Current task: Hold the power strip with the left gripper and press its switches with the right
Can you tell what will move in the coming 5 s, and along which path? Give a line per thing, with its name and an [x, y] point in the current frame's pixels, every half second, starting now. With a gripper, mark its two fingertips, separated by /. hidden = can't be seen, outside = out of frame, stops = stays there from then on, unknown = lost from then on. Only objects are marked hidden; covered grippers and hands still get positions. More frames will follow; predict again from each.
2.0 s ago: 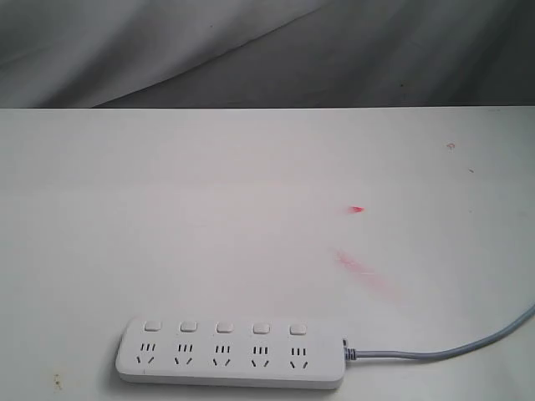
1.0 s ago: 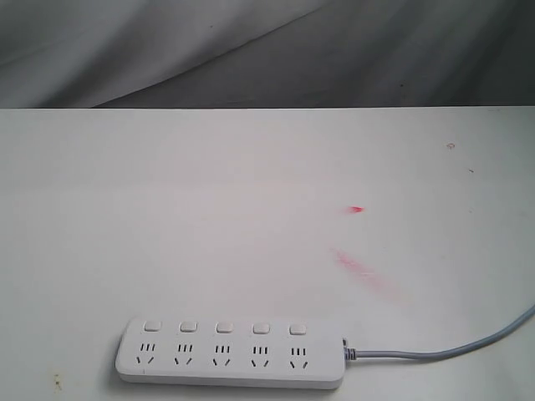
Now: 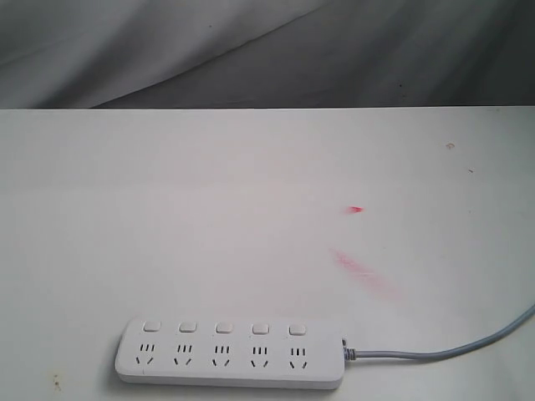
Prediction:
robot's left gripper: outside outside outside outside [12, 249]/[0, 295] [65, 262]/[39, 336] [116, 290]/[86, 359] [134, 288]/[111, 354] [139, 299]/[119, 362] [153, 309]/[128, 374] [147, 323]/[127, 382]

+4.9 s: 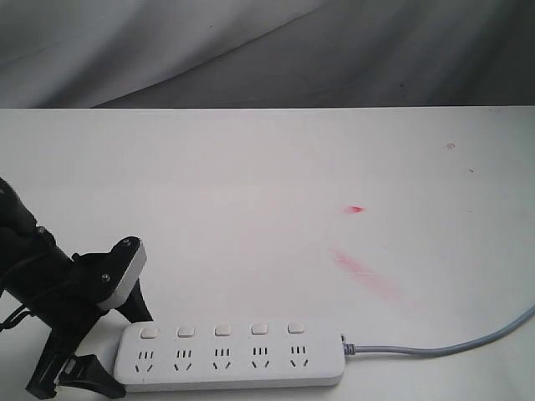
white power strip: [229, 355] [231, 349] [233, 345] stops
robot's left gripper: [149, 321]/[127, 384] [150, 316]/[134, 374] stops
robot's right gripper: outside outside outside outside outside outside [446, 6]/[446, 6] [305, 129]/[305, 129] [221, 243]/[221, 240] [162, 283]/[171, 246] [138, 314]/[151, 275]

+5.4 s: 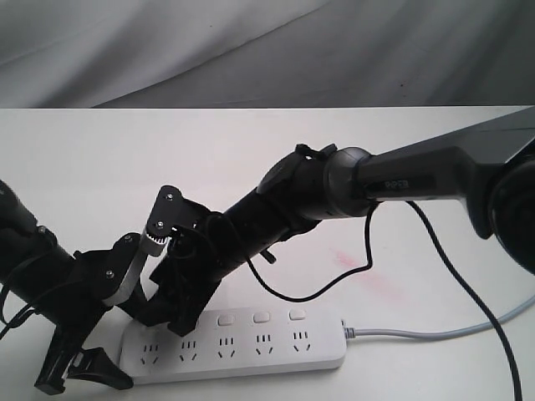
robot's right gripper: [139, 325]/[152, 286] [146, 329]/[159, 291] [149, 334]/[163, 295] [138, 333]/[154, 294] [135, 284]/[147, 240] [171, 270]/[183, 231] [175, 319]/[187, 281] [176, 326]/[188, 288] [173, 324]/[185, 286] [178, 313]/[190, 275] [179, 317]/[190, 279]

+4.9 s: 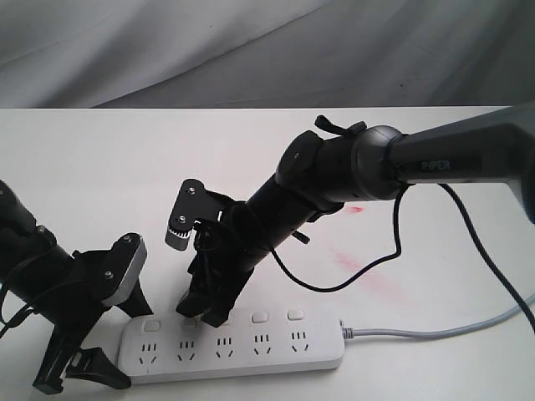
robot's right gripper: [179, 317]/[190, 278] [176, 321]/[187, 283] [180, 322]/[191, 284] [190, 324]/[202, 287] [185, 326]/[197, 288] [169, 283]/[181, 241] [200, 293]/[212, 255] [214, 308]/[226, 270] [216, 319]/[228, 282] [216, 326]/[230, 290] [221, 327]/[236, 292]

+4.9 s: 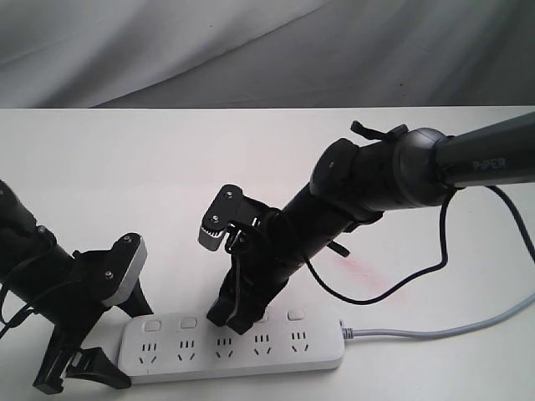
robot's right gripper: [221, 327]/[236, 292] [230, 316]/[246, 284] [218, 256]/[231, 218] [244, 272]/[257, 236] [247, 305]/[258, 271] [252, 318]/[262, 285] [258, 316]/[270, 284] [261, 316]/[274, 285] [257, 321]/[270, 289] [256, 293]/[270, 260] [282, 263]/[296, 232]

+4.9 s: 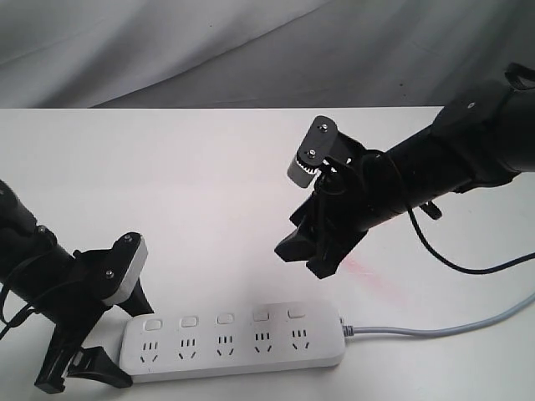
robot's right gripper: [280, 257]/[294, 227] [282, 284]/[295, 253] [288, 307]/[301, 277] [289, 303]/[303, 273] [292, 309]/[305, 278] [286, 316]/[301, 289] [292, 318]/[307, 291] [302, 313]/[318, 288] [302, 258]/[320, 231] [356, 66]/[390, 35] outside

